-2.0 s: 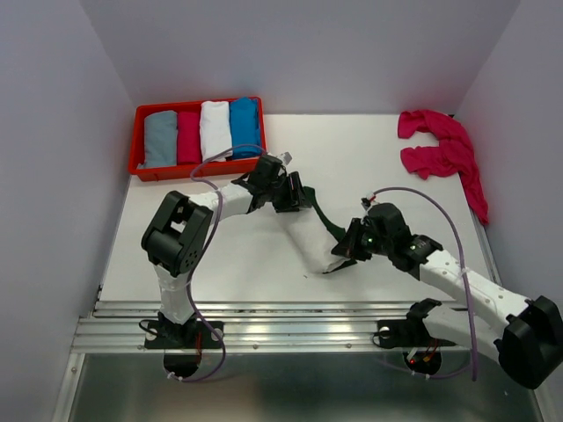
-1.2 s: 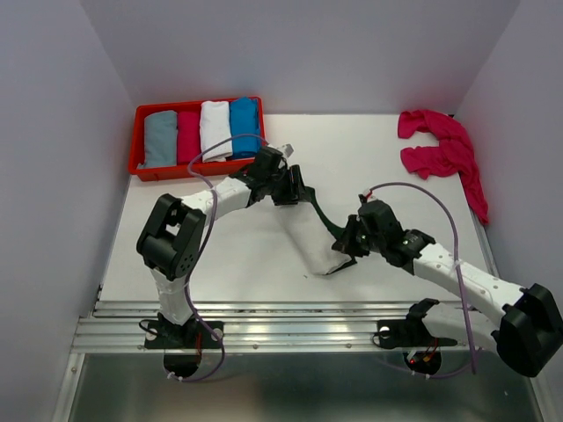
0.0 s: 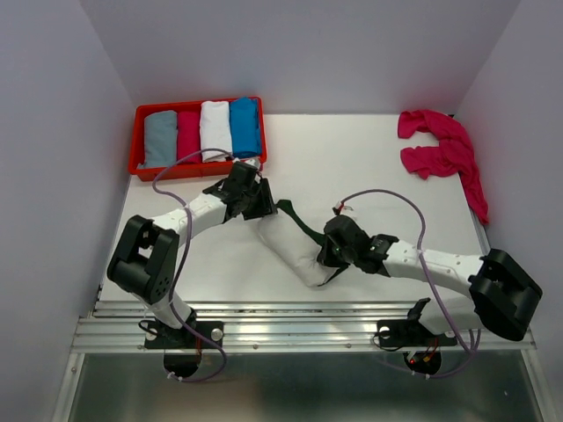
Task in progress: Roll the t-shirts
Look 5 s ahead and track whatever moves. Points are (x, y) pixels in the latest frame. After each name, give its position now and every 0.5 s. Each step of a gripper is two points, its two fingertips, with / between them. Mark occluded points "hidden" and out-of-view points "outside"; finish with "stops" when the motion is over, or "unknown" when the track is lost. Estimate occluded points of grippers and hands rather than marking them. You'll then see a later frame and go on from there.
white and green t-shirt: (297, 244) (297, 239) (299, 237) (299, 236) (289, 239) (278, 244) (279, 243) (283, 243) (286, 243) (289, 243) (294, 241)
robot's left gripper: (264, 214)/(277, 211) (245, 200)/(261, 195) (240, 209)/(256, 204) (242, 212)/(258, 207) (241, 218)/(259, 212) (242, 222)/(259, 216) (238, 229)/(255, 223) (244, 225)/(260, 219) (248, 220)/(264, 214) (263, 214)/(278, 209) (277, 208)/(291, 204)
robot's right gripper: (318, 258)/(320, 258) (294, 279)/(315, 267) (308, 281)/(323, 269) (316, 272)/(319, 270) (304, 270)/(307, 268) (293, 274)/(297, 273) (293, 275)/(296, 274) (298, 271)/(300, 271) (303, 271)/(304, 271) (306, 269)/(307, 270) (313, 266)/(313, 267)

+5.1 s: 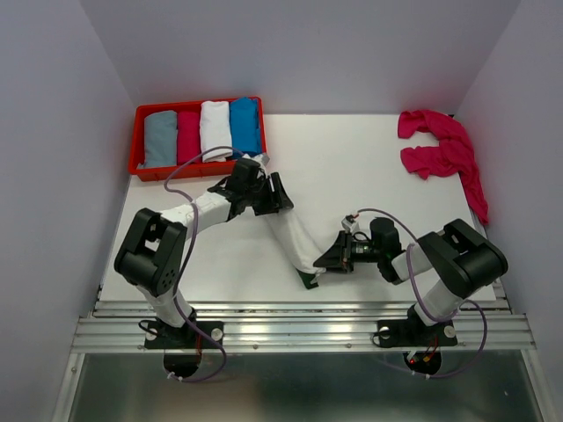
white and green t-shirt: (296, 241) (300, 238) (304, 236) (304, 236) (304, 235) (304, 235) (308, 238) stops
robot's left gripper: (278, 209)/(293, 205) (287, 203)/(300, 199) (294, 202)/(307, 198) (298, 201)/(312, 198) (297, 202)/(311, 198) (292, 200)/(306, 197) (277, 213)/(291, 209) (266, 206)/(280, 202) (277, 220)/(277, 220) (269, 228)/(269, 228) (249, 209)/(252, 208)
robot's right gripper: (313, 266)/(314, 268) (316, 267)/(318, 269) (322, 253)/(336, 259) (323, 248)/(324, 248) (310, 272)/(311, 273) (314, 273)/(315, 273) (338, 270)/(340, 270) (336, 247)/(339, 247) (346, 254)/(346, 254) (347, 246)/(347, 246) (351, 219)/(354, 220)

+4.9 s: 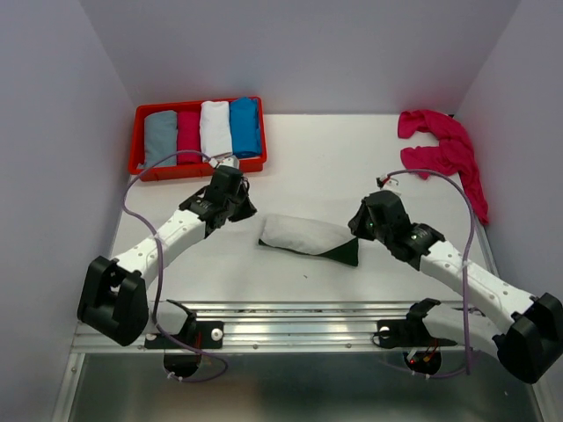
red plastic bin: (199, 138) (199, 138) (199, 138) (199, 138) (199, 138) (201, 146) (208, 166) (210, 171) stops
rolled grey t-shirt: (160, 139) (160, 139) (160, 139) (160, 139) (160, 139) (159, 152) (175, 184) (179, 192) stops
rolled pink t-shirt: (188, 138) (188, 138) hidden (188, 138) (188, 138) hidden (200, 174) stops
rolled plain white t-shirt: (216, 131) (216, 131) (216, 131) (216, 131) (216, 131) (217, 137) (223, 150) stops
robot's left gripper: (254, 210)/(254, 210) (241, 219)/(253, 215) (209, 171)/(228, 163) (182, 156)/(200, 149) (171, 165)/(187, 158) (183, 173)/(198, 167) (214, 198)/(229, 192) (232, 197)/(249, 192) (250, 244)/(272, 232) (255, 239)/(274, 230) (259, 244)/(278, 234)
robot's right gripper: (350, 223)/(352, 223) (353, 238)/(358, 239) (352, 237)/(358, 239) (342, 237)/(361, 244) (340, 238)/(360, 245) (341, 241)/(361, 247) (340, 241)/(361, 248) (340, 246)/(361, 254) stops

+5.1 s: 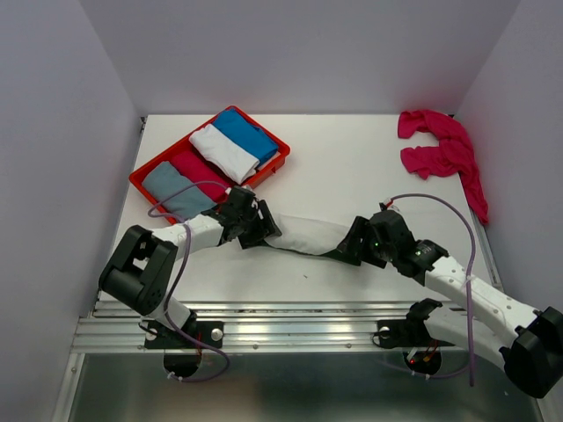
white and green t-shirt: (311, 237) (313, 237) (313, 237) (313, 237) (314, 235) (315, 232) (312, 224) (310, 225) (311, 233) (311, 239) (309, 240)
robot's left gripper: (263, 242)/(280, 233) (275, 236)/(275, 236) (272, 235)/(272, 235) (272, 235)/(272, 235) (273, 235)/(273, 235) (274, 232)/(274, 232) (271, 207)/(271, 207) (268, 206)/(268, 206) (269, 224)/(269, 224) (269, 229)/(269, 229) (270, 230)/(270, 230)
robot's right gripper: (339, 246)/(360, 255) (339, 245)/(360, 255) (345, 259)/(358, 278) (345, 247)/(357, 266) (343, 243)/(351, 253) (345, 245)/(348, 248) (340, 234)/(342, 237) (338, 232)/(341, 234) (342, 246)/(344, 248) (341, 250)/(343, 252) (337, 250)/(353, 262)

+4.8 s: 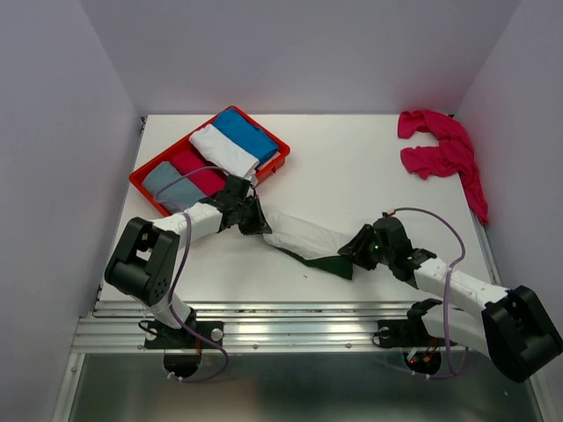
white and green t-shirt: (310, 241) (309, 239) (309, 238) (300, 209) (257, 184) (220, 173) (204, 172) (203, 173) (212, 178) (258, 204) (286, 220)
robot's left gripper: (269, 230)/(269, 230) (270, 231)/(270, 231) (269, 228)/(269, 228) (258, 189)/(258, 189) (215, 156)/(215, 156) (177, 145)/(177, 145) (168, 148)/(168, 148) (170, 149)/(170, 149) (171, 148)/(171, 148) (201, 155)/(201, 155) (271, 206)/(271, 206)
robot's right gripper: (338, 252)/(345, 257) (337, 249)/(351, 261) (341, 249)/(341, 249) (331, 216)/(332, 216) (285, 198)/(286, 199) (242, 188)/(243, 188) (226, 185)/(227, 186) (223, 187)/(224, 187) (227, 185)/(229, 186) (267, 192)/(268, 192) (330, 241)/(331, 241)

